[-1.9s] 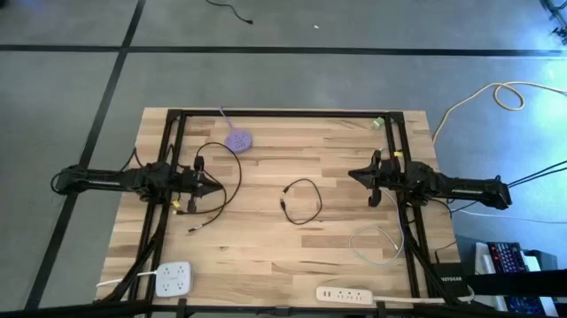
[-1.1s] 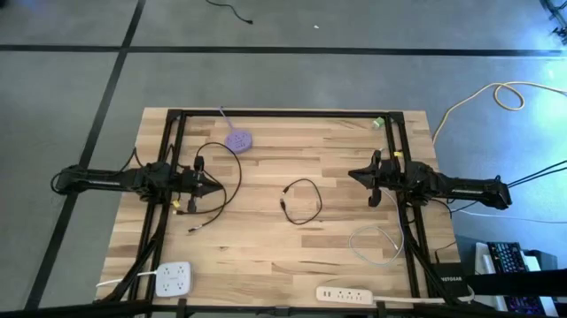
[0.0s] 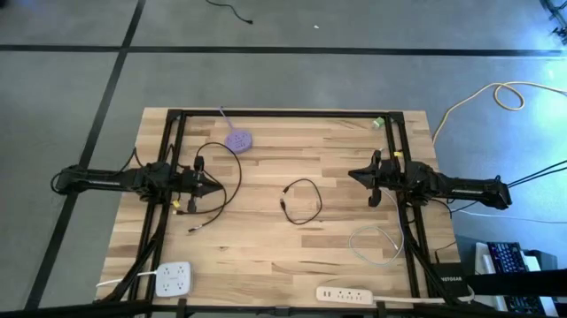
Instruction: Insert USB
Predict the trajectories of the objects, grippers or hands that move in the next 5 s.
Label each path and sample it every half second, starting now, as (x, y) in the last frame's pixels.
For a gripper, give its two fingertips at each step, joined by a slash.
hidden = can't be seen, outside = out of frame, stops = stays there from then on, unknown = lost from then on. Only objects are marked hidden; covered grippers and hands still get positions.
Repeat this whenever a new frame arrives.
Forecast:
robot's right gripper: (348, 174)/(348, 174) (348, 174)/(348, 174) (348, 174)/(348, 174) (350, 173)/(350, 173) (353, 156)/(353, 156) (361, 134)/(372, 125) (365, 109)/(379, 101) (368, 104)/(381, 99) (366, 114)/(378, 112) (365, 111)/(377, 115) (369, 122)/(380, 122)

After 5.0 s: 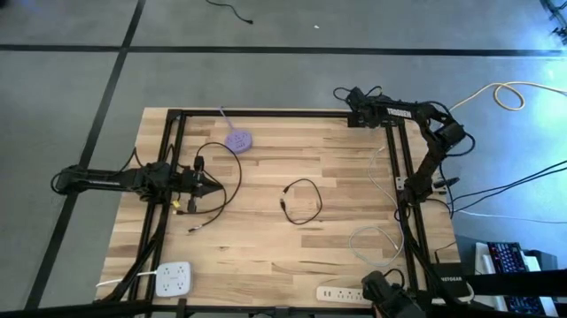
robot's right gripper: (369, 122)/(380, 122) (368, 125)/(378, 124) (366, 126)/(375, 125) (364, 117)/(373, 114) (373, 121)/(381, 119) (375, 123)/(382, 121) (374, 127)/(376, 126) (361, 119)/(363, 118) (372, 116)/(378, 114) (372, 122)/(376, 119) (354, 132)/(358, 129)

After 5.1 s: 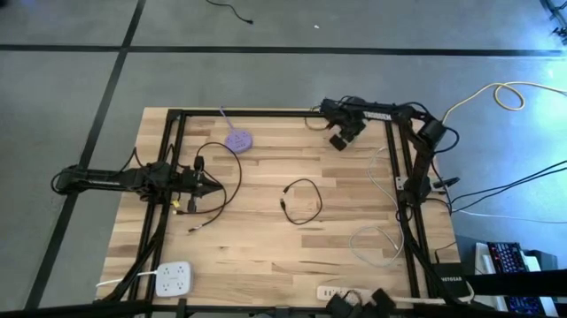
robot's right gripper: (351, 138)/(354, 135) (332, 167)/(334, 163) (336, 190)/(332, 186) (325, 191)/(319, 183) (323, 189)/(316, 178) (325, 191)/(319, 183) (318, 176)/(317, 170) (313, 163)/(317, 158) (320, 158)/(325, 153) (319, 158)/(324, 153) (336, 152)/(345, 141)

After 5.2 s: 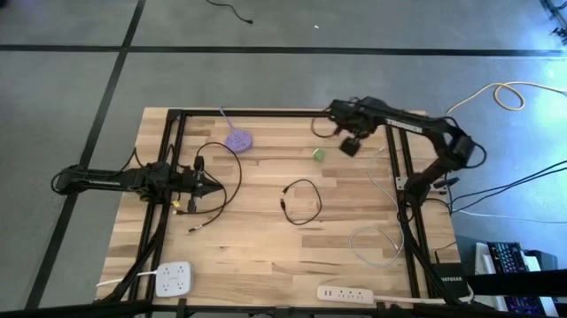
white USB cable: (380, 222) (380, 222) (380, 222) (380, 222) (380, 222) (380, 222) (376, 221) (359, 220) (339, 220) stops
robot's right gripper: (358, 142)/(366, 129) (387, 142)/(386, 131) (384, 148)/(382, 140) (382, 152)/(379, 144) (383, 152)/(381, 144) (382, 150)/(380, 144) (373, 154)/(373, 153) (336, 156)/(336, 156) (318, 166)/(318, 166) (310, 171)/(310, 171) (316, 168)/(316, 168)

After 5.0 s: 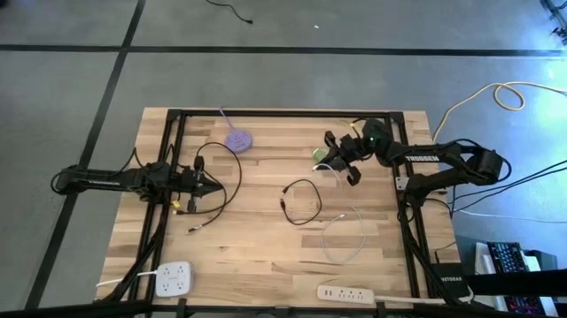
robot's left gripper: (223, 187)/(223, 187) (222, 184)/(222, 184) (221, 174)/(221, 174) (229, 145)/(231, 151) (274, 134)/(277, 147) (312, 135)/(311, 148) (321, 145)/(318, 156) (319, 145)/(316, 155) (320, 145)/(317, 156) (316, 152)/(312, 163) (321, 155)/(318, 166)
robot's right gripper: (316, 168)/(316, 168) (314, 168)/(314, 168) (313, 164)/(313, 164) (313, 161)/(313, 161) (317, 154)/(317, 154) (328, 146)/(328, 146) (331, 150)/(331, 150) stops

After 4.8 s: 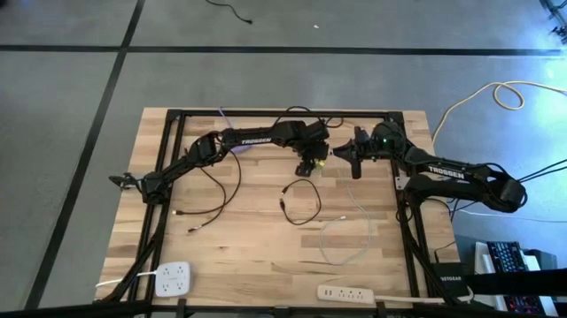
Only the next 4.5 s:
green USB charger: (320, 162) (320, 161) (320, 161) (320, 161) (320, 161) (320, 162) (321, 164) (315, 173) (306, 189) (297, 204)
white USB cable: (346, 217) (346, 217) (346, 218) (346, 218) (346, 217) (346, 218) (346, 219) (347, 222) (348, 227) (349, 232)
robot's left gripper: (319, 155)/(316, 166) (321, 158)/(317, 169) (322, 157)/(318, 168) (321, 155)/(317, 166) (321, 157)/(317, 168) (321, 157)/(317, 168) (319, 161)/(315, 171) (322, 162)/(318, 172) (319, 169)/(317, 175) (301, 199)/(295, 203)
robot's right gripper: (331, 152)/(331, 152) (331, 154)/(331, 154) (331, 155)/(331, 155) (332, 153)/(332, 153) (334, 150)/(334, 150) (334, 152)/(334, 152) (333, 154)/(333, 154) (333, 156)/(333, 156) (335, 167)/(335, 167) (355, 211)/(355, 211)

